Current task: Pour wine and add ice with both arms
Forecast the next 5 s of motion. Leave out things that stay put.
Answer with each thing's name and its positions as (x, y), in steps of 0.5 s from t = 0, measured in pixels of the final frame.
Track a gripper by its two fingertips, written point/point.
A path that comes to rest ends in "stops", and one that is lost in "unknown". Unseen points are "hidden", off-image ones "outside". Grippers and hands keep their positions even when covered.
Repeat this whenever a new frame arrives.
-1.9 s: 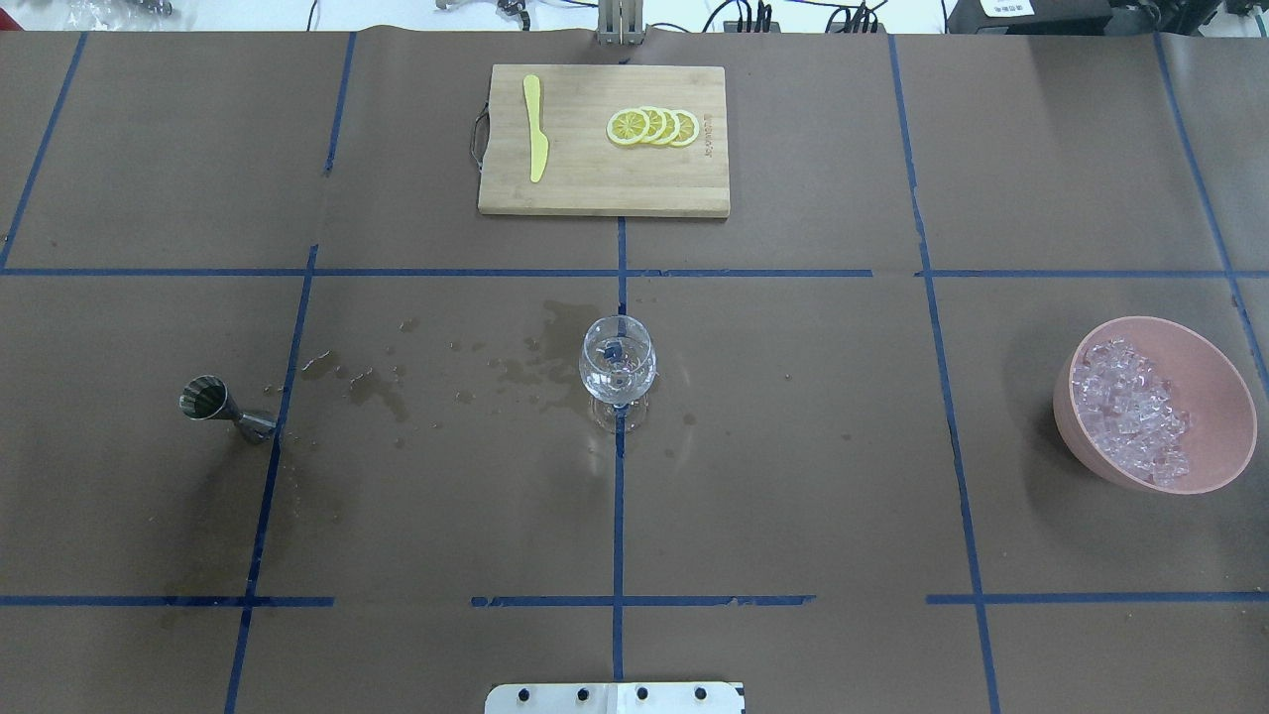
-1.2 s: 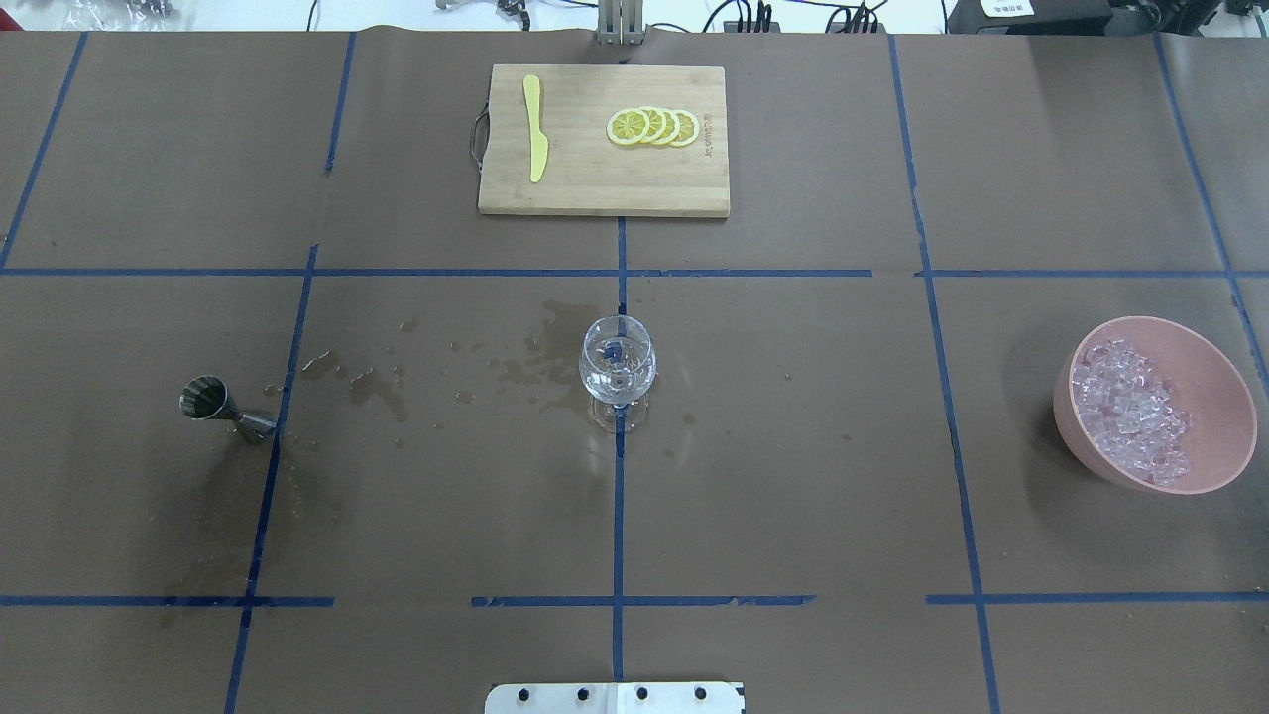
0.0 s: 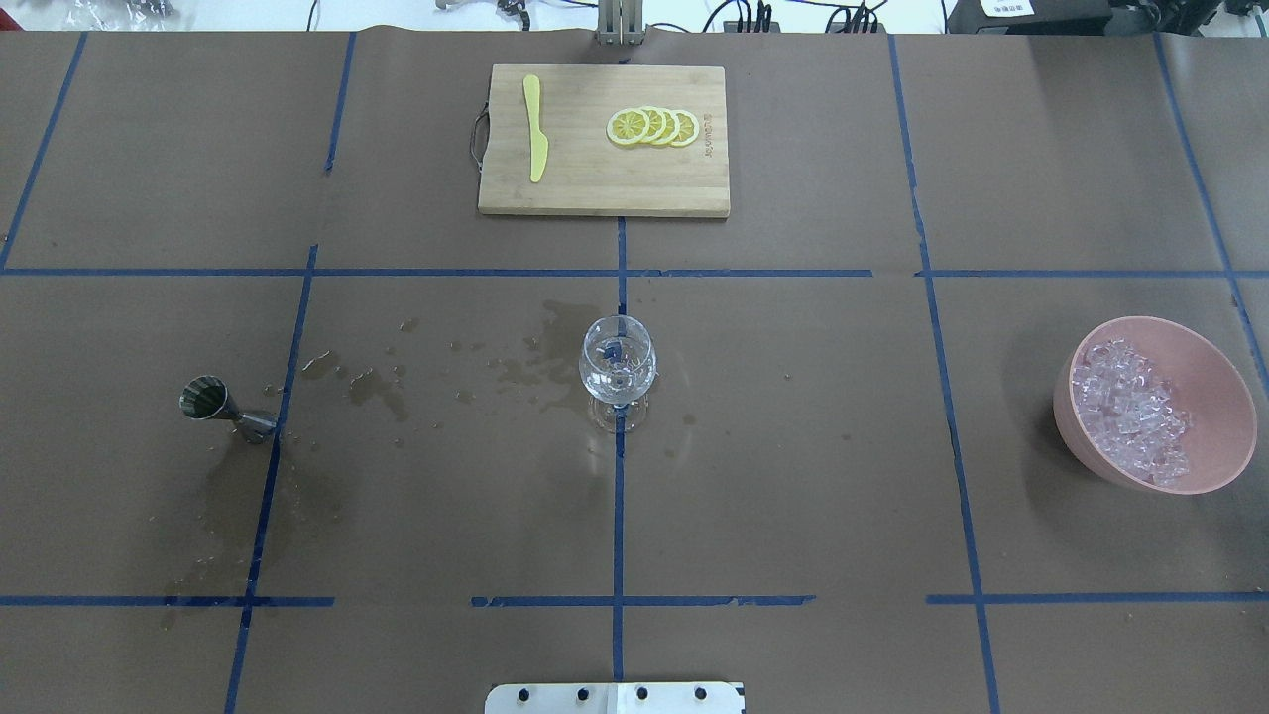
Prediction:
robot's left gripper: outside (30, 277)/(125, 272) (79, 377)/(170, 353) (121, 464)/(209, 437) (137, 491)/(226, 469) (178, 475)/(263, 459) (195, 467)/(277, 456) (191, 455)/(272, 443) (199, 411)/(275, 397) (194, 397)/(268, 383) (202, 400)/(275, 386)

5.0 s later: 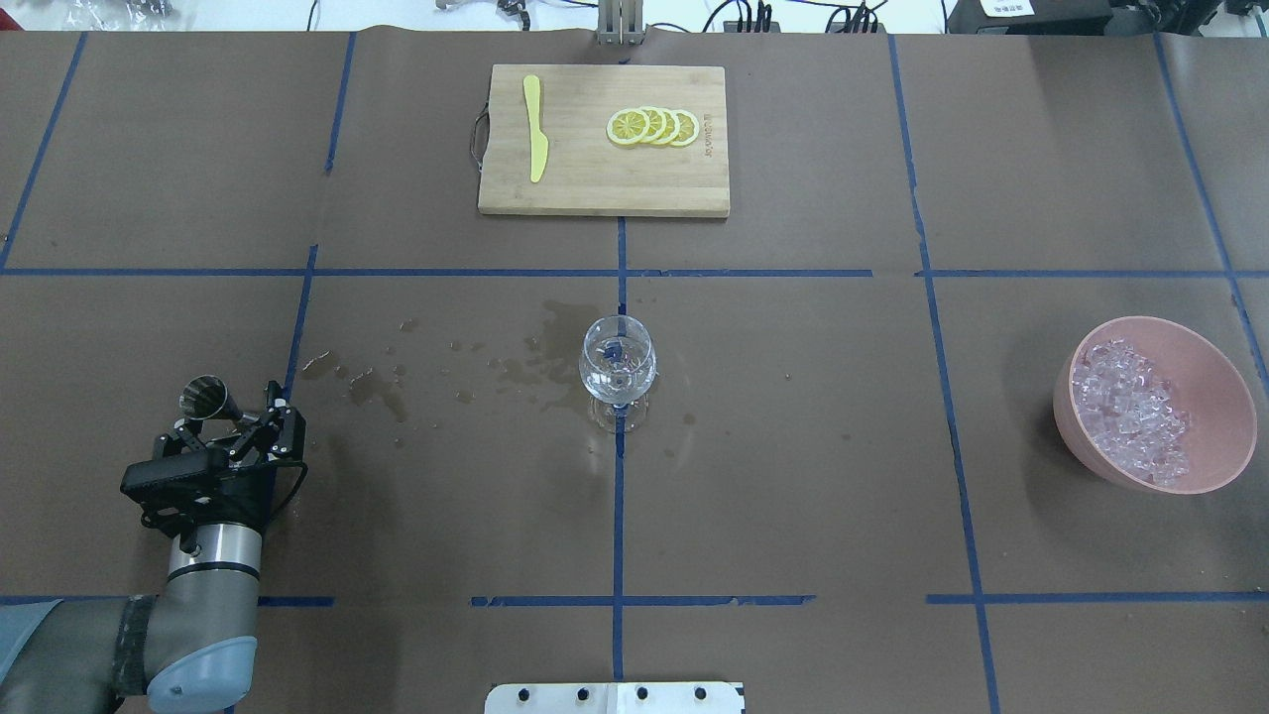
steel jigger: (226, 411) (226, 411) (226, 411) (226, 409) (227, 405) (239, 394) (275, 356) (303, 318) (356, 289) (406, 288) (440, 286)
robot's left gripper: (202, 400)/(275, 386) (204, 403)/(276, 389) (208, 402)/(271, 389) (219, 396)/(255, 389) (233, 388)/(250, 385) (243, 376)/(262, 373) (284, 341)/(303, 338) (316, 298)/(336, 295) (368, 274)/(388, 272) (418, 276)/(438, 277) (462, 279)/(482, 282)

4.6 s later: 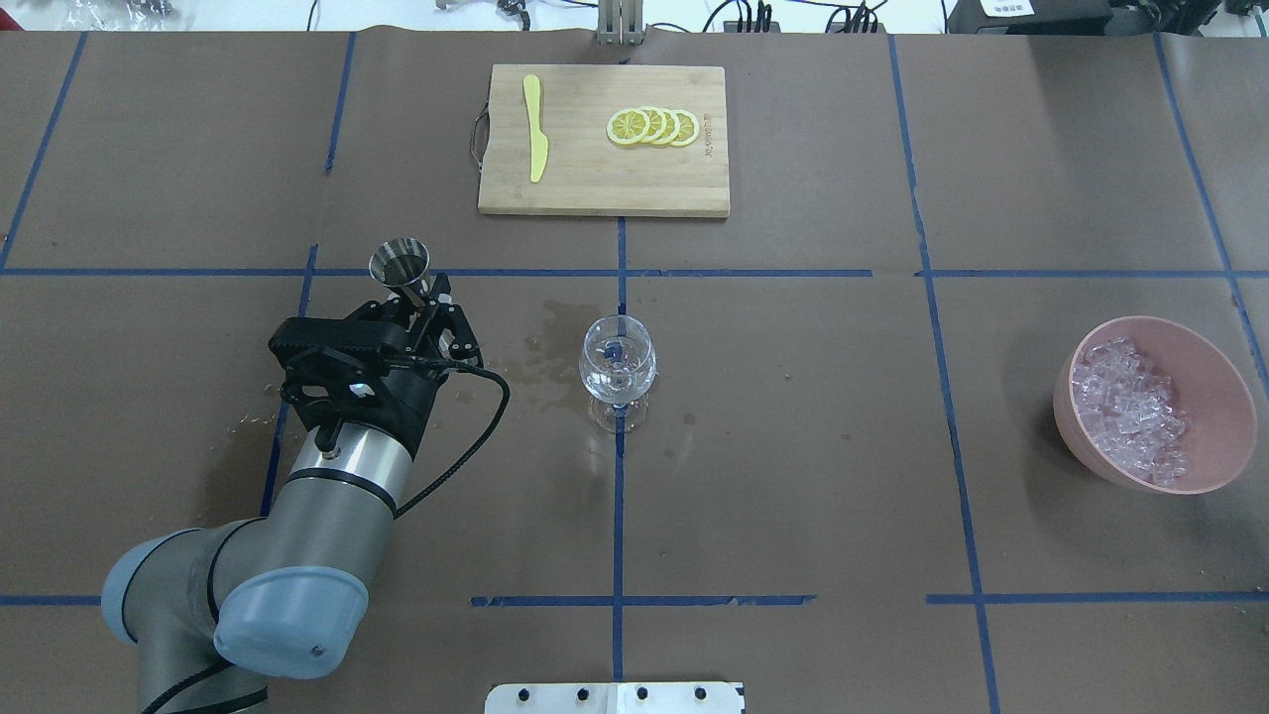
steel jigger: (414, 288) (445, 286) (476, 284) (497, 289) (511, 300) (539, 309) (543, 309) (542, 305) (537, 296) (532, 288) (532, 286)
robot's left gripper: (425, 277)/(446, 278) (468, 277)/(489, 280) (489, 269)/(510, 274) (498, 270)/(518, 278) (513, 282)/(531, 293) (538, 284)/(555, 296) (540, 281)/(553, 295) (537, 270)/(547, 286) (533, 261)/(540, 277) (532, 247)/(535, 263) (528, 240)/(530, 256)
robot's right gripper: outside outside (1265, 281)/outside (1260, 286)/outside (1247, 292)/outside stops

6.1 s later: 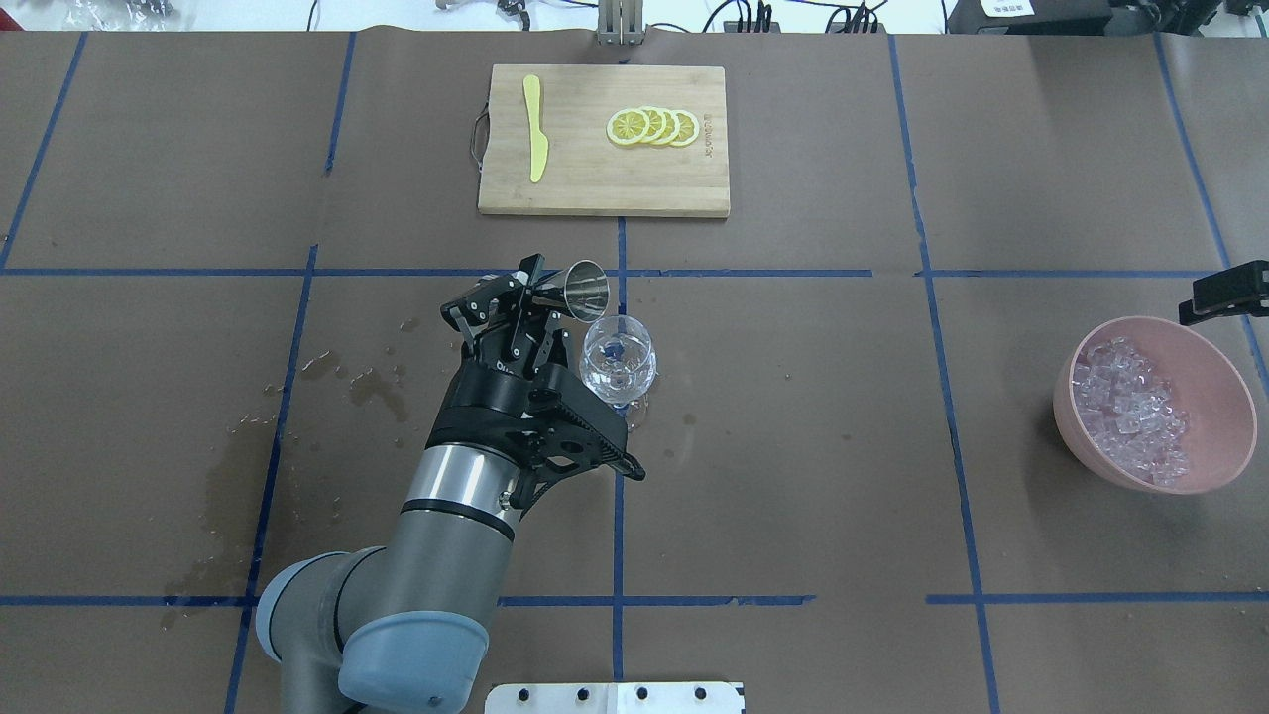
steel jigger: (541, 296) (530, 276) (515, 262) (493, 261) (469, 267) (458, 269) (453, 267) (450, 266) (450, 266) (450, 266) (440, 270)
clear ice cube: (1134, 415) (1134, 415) (1134, 415) (1134, 415) (1134, 415) (1134, 415) (1134, 415) (1134, 415) (1134, 415) (1137, 410) (1162, 379)
robot's left gripper: (537, 257)/(551, 271) (527, 239)/(546, 252) (516, 228)/(539, 238) (503, 236)/(526, 242) (474, 244)/(497, 250) (462, 246)/(485, 251) (459, 244)/(482, 249) stops
robot's right gripper: (1185, 316)/outside (1167, 343)/(1254, 347) (1146, 364)/(1232, 364) (1122, 387)/(1207, 384) (1119, 396)/(1202, 392) (1114, 404)/(1195, 397) (1111, 404)/(1181, 396) (1118, 409)/(1173, 400) (1120, 414)/(1165, 406) (1132, 411)/(1149, 408) (1156, 379)/(1172, 377)

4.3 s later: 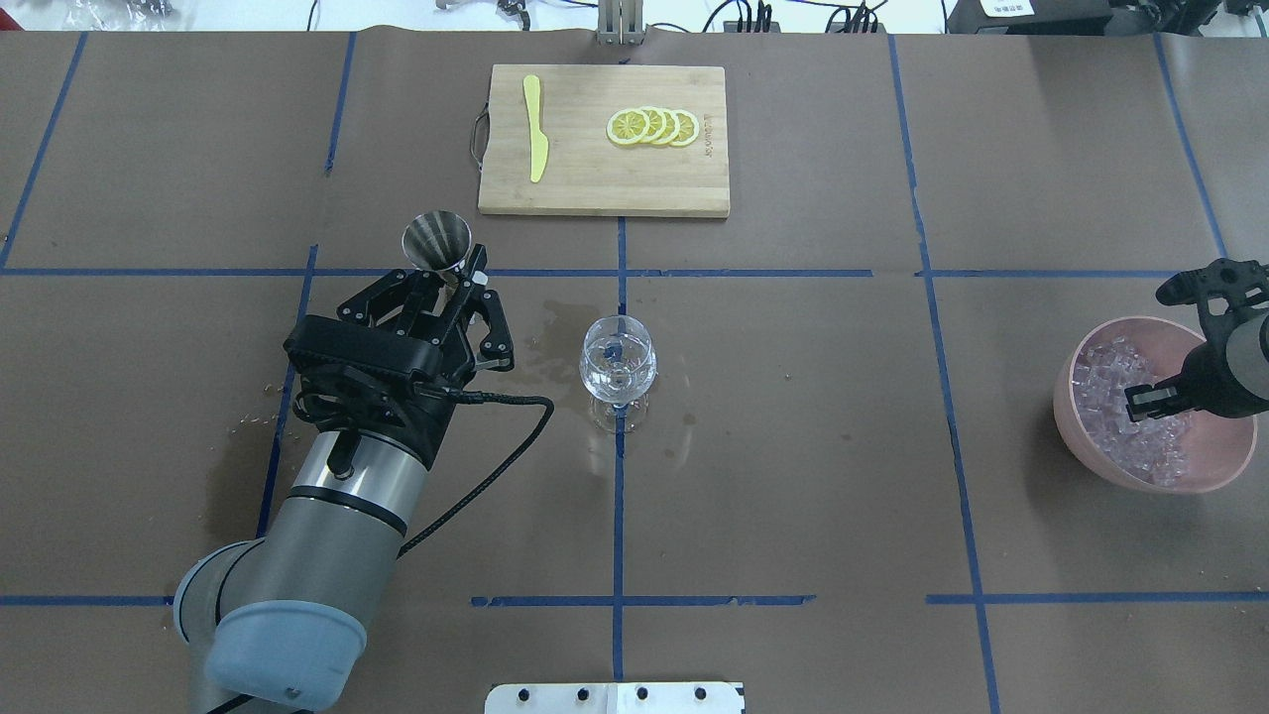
steel jigger: (450, 266) (445, 268) (408, 280) (324, 304) (279, 337) (260, 357) (214, 361) (171, 365) (174, 374) (183, 385) (196, 400)
clear ice cube: (1134, 415) (1151, 393) (1172, 361) (1179, 338) (1138, 313) (1061, 276) (992, 281) (925, 285) (897, 264) (874, 247) (862, 244)
robot's left gripper: (458, 242)/(481, 247) (456, 242)/(479, 248) (431, 257)/(452, 260) (341, 282)/(362, 286) (293, 321)/(312, 324) (273, 346)/(291, 347) (241, 352)/(257, 351) (189, 350)/(206, 348) (189, 359)/(207, 358) (197, 366)/(214, 365) (213, 383)/(230, 382)
robot's right gripper: (1130, 413)/(1149, 410) (1144, 394)/(1161, 392) (1175, 353)/(1193, 352) (1176, 334)/(1194, 333) (1136, 307)/(1153, 307) (1044, 269)/(1064, 271) (956, 269)/(974, 274) (906, 276)/(925, 282) (878, 264)/(897, 270) (857, 236)/(875, 243) (843, 231)/(861, 238)

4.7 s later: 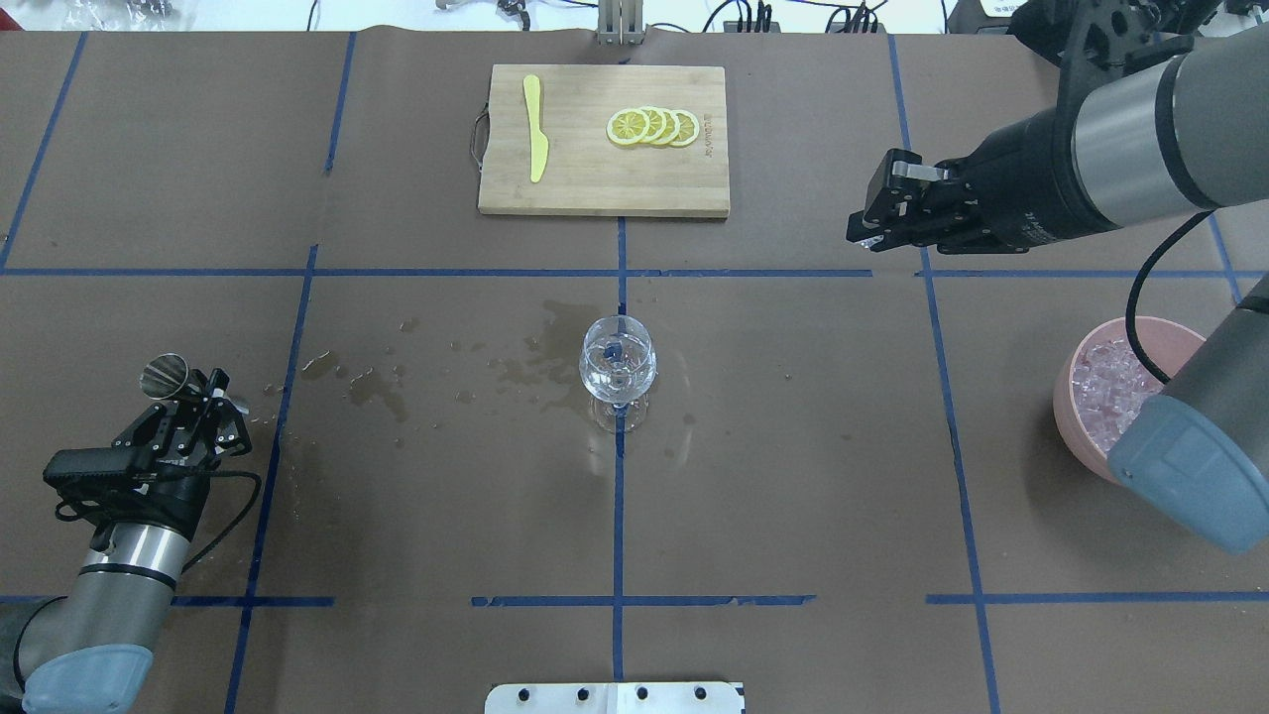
steel jigger: (190, 393) (201, 406) (209, 415) (212, 418) (213, 421) stops
clear ice cube: (866, 242) (858, 246) (849, 251) (837, 261) (818, 269) (793, 278) (761, 281) (740, 279) (715, 279) (686, 282) (656, 286)
robot's left gripper: (204, 373)/(222, 372) (218, 391)/(235, 390) (223, 399)/(240, 399) (224, 402)/(241, 402) (223, 402)/(245, 402) (209, 404)/(257, 404) (193, 411)/(270, 411) (189, 418)/(266, 420) (176, 437)/(253, 442) (171, 462)/(248, 469) (177, 491)/(253, 500)
robot's right gripper: (850, 232)/(868, 239) (840, 232)/(859, 239) (834, 238)/(852, 245) (822, 251)/(840, 258) (803, 259)/(821, 265) (777, 267)/(796, 273) (745, 271)/(764, 277) (727, 267)/(745, 273) (700, 264)/(719, 269) (680, 267)/(699, 272) (649, 276)/(668, 281)

